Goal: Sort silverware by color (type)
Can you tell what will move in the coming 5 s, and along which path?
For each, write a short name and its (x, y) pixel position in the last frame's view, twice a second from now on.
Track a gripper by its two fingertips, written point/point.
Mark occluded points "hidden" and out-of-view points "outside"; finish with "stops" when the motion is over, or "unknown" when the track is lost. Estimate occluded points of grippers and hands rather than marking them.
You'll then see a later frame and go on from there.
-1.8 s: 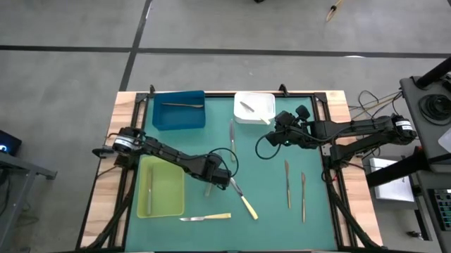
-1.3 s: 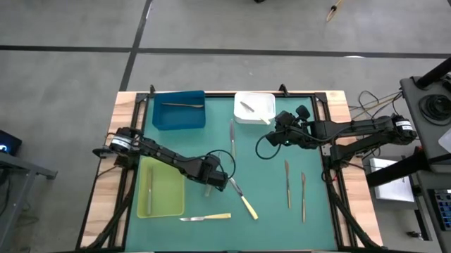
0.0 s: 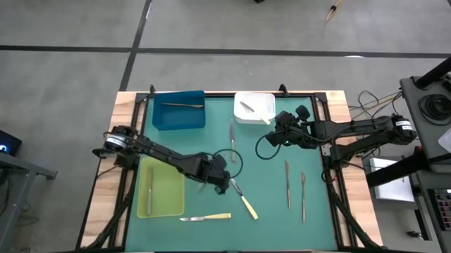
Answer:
robot's left gripper: (219, 173)/(219, 173) (217, 172)/(217, 172) (217, 172)/(217, 172) (212, 169)/(215, 175) (210, 171)/(214, 177) (210, 173)/(211, 174) (211, 171)/(211, 172) (211, 175)/(211, 176) (216, 170)/(216, 170) (214, 173)/(214, 174) (211, 171)/(214, 178)

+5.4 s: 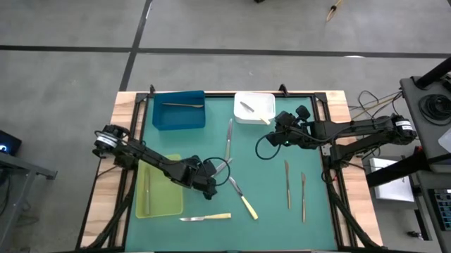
robot's left gripper: (209, 172)/(213, 180) (211, 173)/(215, 180) (212, 174)/(216, 180) (213, 177)/(213, 178) (211, 175)/(211, 176) (216, 176)/(216, 176) (214, 170)/(214, 170) (211, 175)/(211, 175) (214, 175)/(214, 177) (214, 173)/(215, 178) (210, 172)/(211, 178)
robot's right gripper: (276, 118)/(278, 116) (276, 118)/(278, 116) (276, 119)/(278, 117) (276, 119)/(278, 117) (276, 119)/(278, 117) (276, 119)/(278, 117) (253, 134)/(255, 132) (239, 148)/(240, 145) (232, 167)/(232, 164) stops

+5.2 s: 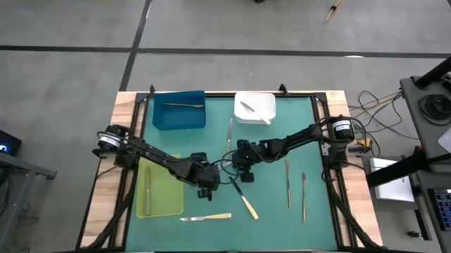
knife with pale green handle: (218, 169) (216, 170) (216, 171) (218, 171) (219, 175) (220, 179) (221, 183) stops
robot's left gripper: (209, 172)/(210, 178) (207, 173)/(208, 179) (207, 176)/(208, 177) (209, 176)/(209, 176) (207, 176)/(207, 176) (206, 178)/(207, 180) (211, 184)/(212, 187) (216, 185)/(216, 187) (217, 180)/(218, 188) (217, 183)/(218, 190) (218, 184)/(218, 185)

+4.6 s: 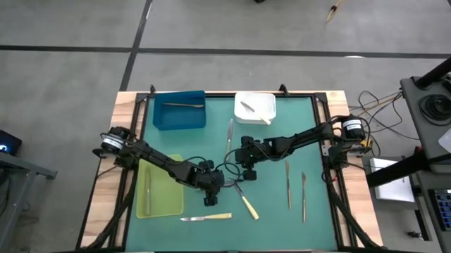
knife with pale green handle: (222, 185) (222, 184) (221, 179) (220, 177) (219, 174) (220, 174) (219, 172) (219, 172) (220, 173) (220, 173) (218, 176)
robot's left gripper: (217, 184)/(218, 189) (218, 184)/(218, 185) (219, 181)/(219, 181) (217, 175)/(217, 175) (215, 175)/(215, 175) (207, 176)/(207, 176) (207, 180)/(207, 180) (211, 182)/(211, 182) (221, 179)/(221, 181) (214, 177)/(215, 179) (213, 177)/(214, 180)
robot's right gripper: (236, 163)/(236, 160) (236, 164)/(236, 161) (239, 163)/(239, 160) (237, 176)/(236, 174) (236, 163)/(236, 160) (237, 172)/(236, 170) (236, 165)/(236, 163) (238, 164)/(238, 162) (238, 165)/(237, 162) (235, 164)/(235, 162) (234, 163)/(234, 160)

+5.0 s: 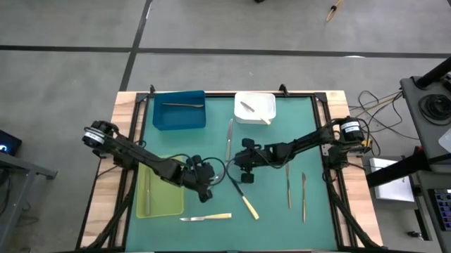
robot's right gripper: (234, 163)/(234, 160) (232, 161)/(232, 158) (230, 156)/(230, 153) (231, 154)/(230, 152) (230, 154)/(230, 151) (230, 154)/(230, 151) (230, 154)/(230, 151) (230, 170)/(229, 167) stops

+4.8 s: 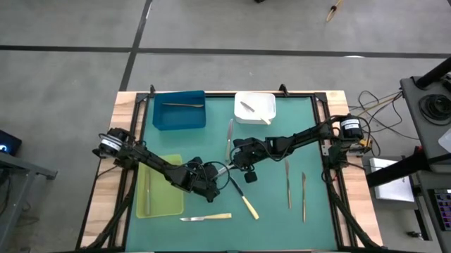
robot's right gripper: (230, 168)/(229, 166) (230, 168)/(229, 166) (230, 168)/(229, 166) (229, 165)/(228, 162) (231, 163)/(230, 156) (232, 162)/(231, 157) (231, 160)/(231, 159) (233, 163)/(233, 162) stops

